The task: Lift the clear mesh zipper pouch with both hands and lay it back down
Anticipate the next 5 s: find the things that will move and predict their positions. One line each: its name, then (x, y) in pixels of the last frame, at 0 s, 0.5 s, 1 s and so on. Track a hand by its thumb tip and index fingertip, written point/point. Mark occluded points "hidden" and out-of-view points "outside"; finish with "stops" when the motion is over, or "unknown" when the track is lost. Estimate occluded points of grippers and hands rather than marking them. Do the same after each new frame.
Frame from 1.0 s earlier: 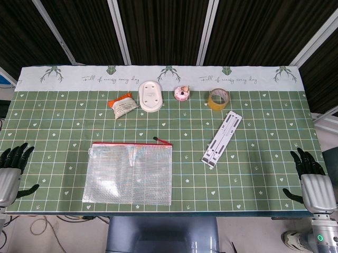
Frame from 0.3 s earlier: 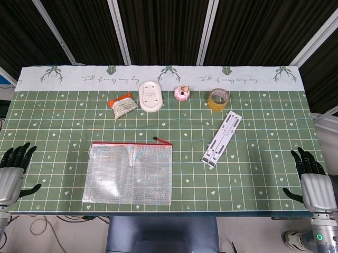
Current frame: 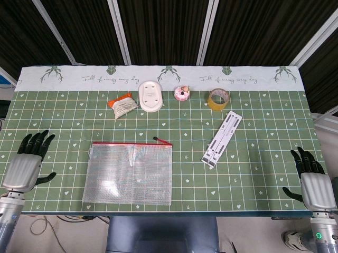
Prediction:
clear mesh pouch with red zipper: (129, 173) (129, 173) (129, 173) (129, 173) (129, 173) (129, 173) (129, 173) (129, 173) (137, 169) (150, 163) (152, 161)
left robot hand: (55, 173)/(54, 135) (110, 145)/(118, 118) (147, 139)/(154, 121) (158, 139)/(165, 125) (158, 140)/(165, 130) (157, 140)/(160, 134) (156, 139)/(158, 136) (160, 137)/(163, 133) (175, 129)/(180, 122) (184, 124)/(188, 116) (184, 122)/(189, 115)
right robot hand: (283, 188)/(291, 150) (282, 189)/(291, 151) (282, 189)/(293, 151) (283, 189)/(294, 151) (283, 190)/(294, 152) (283, 190)/(295, 152) (282, 190)/(294, 152) (281, 191)/(293, 153) (272, 185)/(283, 152) (247, 169)/(255, 148) (215, 155)/(218, 143)

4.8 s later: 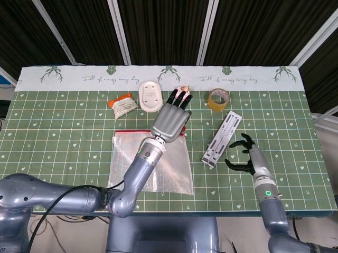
clear mesh pouch with red zipper: (151, 161) (153, 160) (154, 159) (153, 160) (153, 160) (153, 160) (155, 160) (160, 159) (165, 154) (164, 141) (164, 137)
left robot hand: (184, 123)/(189, 115) (184, 121)/(189, 115) (184, 121)/(189, 114) (183, 120)/(188, 114) (184, 121)/(188, 114) (181, 121)/(185, 115) (172, 122)/(176, 116) (160, 123)/(163, 117) (151, 123)/(154, 117) (120, 120)/(123, 115) (98, 119)/(100, 115)
right robot hand: (226, 160)/(229, 147) (198, 149)/(202, 137) (182, 146)/(188, 134) (177, 141)/(181, 134) (179, 139)/(180, 134) (179, 138)/(181, 134) (180, 137)/(182, 134) (182, 134)/(185, 130) (185, 126)/(188, 123) (203, 121)/(206, 117) (209, 120)/(212, 117)

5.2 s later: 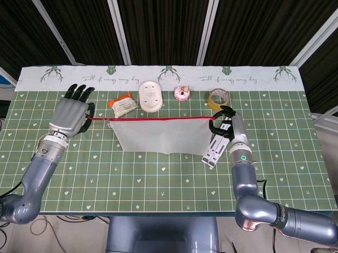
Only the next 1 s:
clear mesh pouch with red zipper: (164, 136) (171, 137) (168, 137)
left robot hand: (90, 119)/(91, 115) (89, 129)/(96, 99) (76, 145)/(79, 104)
right robot hand: (211, 120)/(214, 116) (205, 130)/(219, 108) (214, 151)/(231, 114)

